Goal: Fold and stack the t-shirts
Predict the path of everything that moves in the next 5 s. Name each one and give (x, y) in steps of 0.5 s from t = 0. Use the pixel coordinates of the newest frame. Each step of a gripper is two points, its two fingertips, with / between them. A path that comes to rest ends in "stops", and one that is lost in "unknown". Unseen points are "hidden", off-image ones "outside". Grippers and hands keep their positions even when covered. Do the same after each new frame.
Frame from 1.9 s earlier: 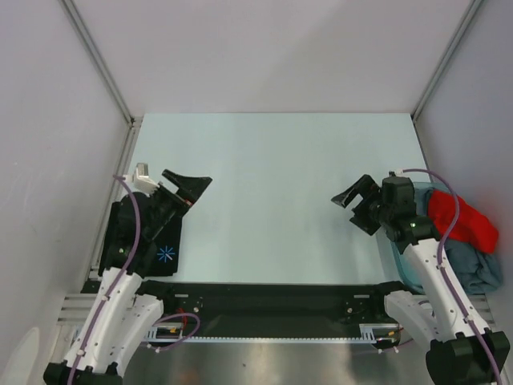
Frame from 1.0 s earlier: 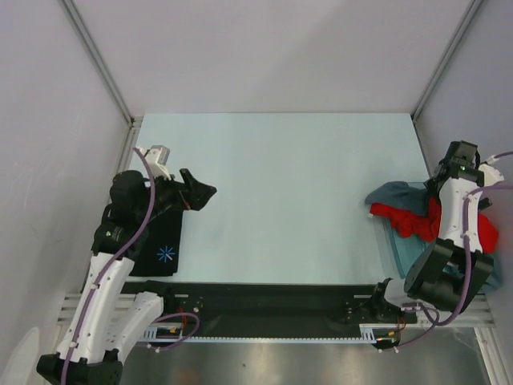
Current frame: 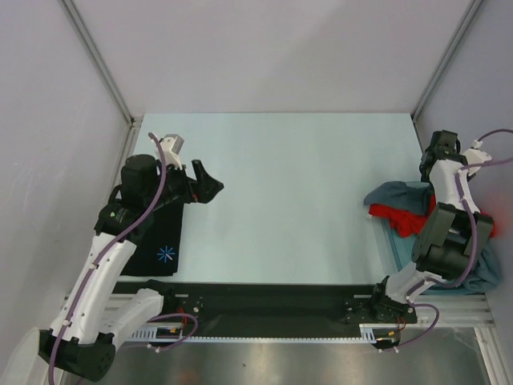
red t-shirt: (440, 222) (444, 198) (435, 135) (336, 128) (294, 170) (297, 193) (298, 203) (296, 203) (294, 204) (291, 205) (284, 192)
robot's left gripper: (199, 182)/(222, 184) (197, 189)/(220, 190) (197, 205)/(220, 199) (188, 204)/(210, 198) (194, 204)/(214, 198) (239, 234)/(257, 234) (248, 239)/(269, 240) (261, 231)/(261, 231) (257, 222)/(257, 222) (258, 220)/(258, 220) (240, 196)/(240, 196)
robot's right gripper: (453, 199)/(453, 199) (492, 155)/(492, 155) (502, 24)/(502, 24) outside (330, 148)/(330, 148) (340, 165)/(345, 170) (325, 182)/(346, 187) (321, 188)/(342, 188) (308, 166)/(328, 162) (310, 179)/(324, 171) (319, 160)/(319, 159)

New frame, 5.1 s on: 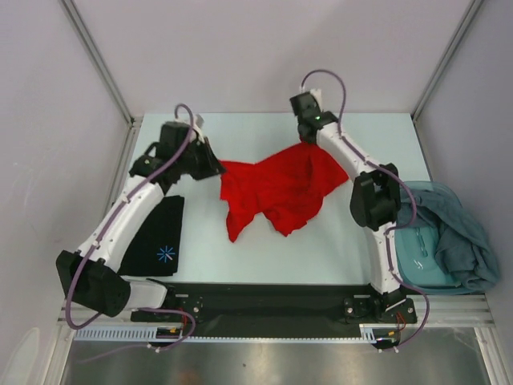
red t-shirt: (282, 187) (266, 133) (265, 167) (263, 202) (263, 215) (263, 214) (264, 213) (268, 181) (264, 181) (261, 180) (257, 184)
robot's left gripper: (226, 171)/(226, 171) (193, 103)/(193, 103) (217, 214)/(217, 214) (199, 240)/(222, 238) (214, 202)/(238, 204) (201, 193)/(224, 192) (219, 192)/(219, 192) (203, 148)/(203, 148) (176, 146)/(176, 146) (187, 155)/(187, 155) (190, 153)/(190, 152)
robot's right gripper: (317, 136)/(318, 136) (332, 76)/(332, 77) (323, 191)/(324, 192) (325, 226)/(342, 237) (317, 191)/(339, 196) (302, 189)/(322, 191) (309, 187)/(309, 187) (334, 144)/(334, 144) (356, 142)/(356, 142) (339, 143)/(339, 143) (313, 137)/(327, 140)

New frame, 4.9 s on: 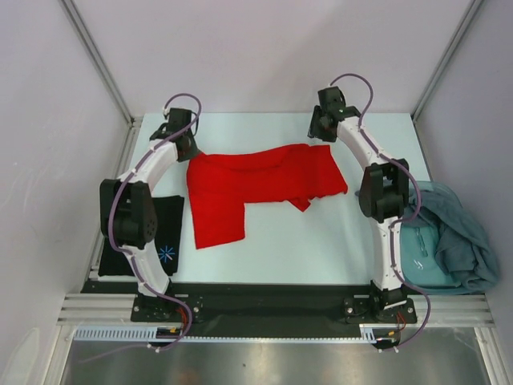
red t-shirt: (257, 184) (255, 182) (255, 182) (255, 182) (255, 182) (259, 181) (263, 183) (265, 183) (265, 183) (265, 183) (280, 170)
robot's left gripper: (191, 156)/(191, 156) (182, 146)/(198, 142) (200, 185)/(212, 183) (200, 199)/(210, 197) (199, 201)/(209, 200) (198, 204)/(209, 202) (185, 225)/(199, 220) (186, 232)/(198, 225) (189, 235)/(200, 229) (197, 228)/(200, 226) (191, 178)/(191, 178)
robot's right gripper: (313, 137)/(324, 139) (336, 163)/(349, 167) (337, 187)/(349, 191) (337, 191)/(345, 203) (343, 186)/(345, 191) (354, 179)/(354, 179) (364, 178)/(364, 178) (362, 175)/(362, 175) (360, 174)/(360, 174) (361, 171)/(361, 171) (355, 135)/(355, 135)

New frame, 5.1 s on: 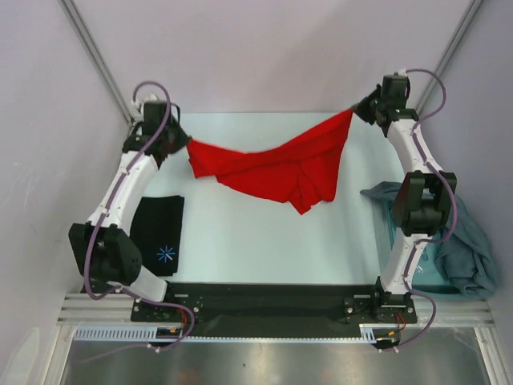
red t-shirt: (285, 166) (266, 106) (255, 61) (256, 61) (292, 95) (290, 38) (244, 135) (265, 195) stops
robot's left gripper: (185, 141)/(185, 141) (155, 26)/(155, 26) outside outside outside outside (126, 117)/(126, 117) (137, 181)/(137, 181) (148, 182)/(148, 182) (165, 170)/(165, 170) (178, 158)/(178, 158)
robot's right gripper: (354, 108)/(354, 108) (375, 22)/(375, 22) outside outside outside outside (353, 142)/(353, 142) (309, 269)/(309, 269) (307, 267)/(307, 267) (313, 262)/(313, 262) (323, 252)/(323, 252)

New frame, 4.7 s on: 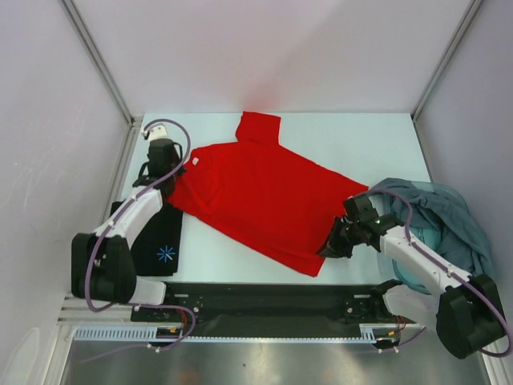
red t-shirt: (265, 197) (265, 194) (265, 193) (265, 185) (269, 124) (253, 92) (218, 141) (250, 177) (281, 190) (278, 158) (272, 72)
robot's left gripper: (175, 164)/(175, 164) (179, 154)/(179, 154) (186, 152)/(186, 152) (189, 138)/(189, 138) (168, 26)/(168, 26) outside outside (160, 42)/(160, 42) (204, 107)/(204, 107) (198, 66)/(198, 66) outside
robot's right gripper: (318, 255)/(318, 255) (325, 251)/(325, 251) (329, 247)/(329, 247) (331, 227)/(331, 227) (375, 99)/(375, 99) (438, 33)/(438, 33) outside (392, 97)/(392, 97) (357, 121)/(357, 121) (357, 105)/(357, 105) (415, 26)/(415, 26)

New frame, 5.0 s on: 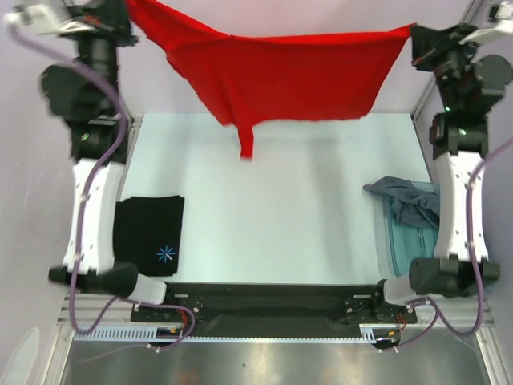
red t-shirt: (273, 72) (218, 138) (229, 181) (275, 204) (277, 202) (279, 200) (280, 202) (280, 204) stops
robot's left gripper: outside outside (125, 36)/(125, 36) (199, 115)/(199, 115) (202, 106)/(202, 106) (206, 115)/(206, 115) (206, 146)/(206, 146) (203, 163)/(203, 163) (203, 172)/(203, 172) (205, 184)/(205, 184) (205, 187)/(205, 187)
robot's right gripper: (415, 25)/(415, 25) (468, 37)/(468, 37) (384, 90)/(384, 90) (350, 124)/(350, 124) (353, 120)/(353, 120) (353, 126)/(353, 126) (358, 132)/(358, 132) (357, 138)/(357, 138) (357, 144)/(357, 144) stops

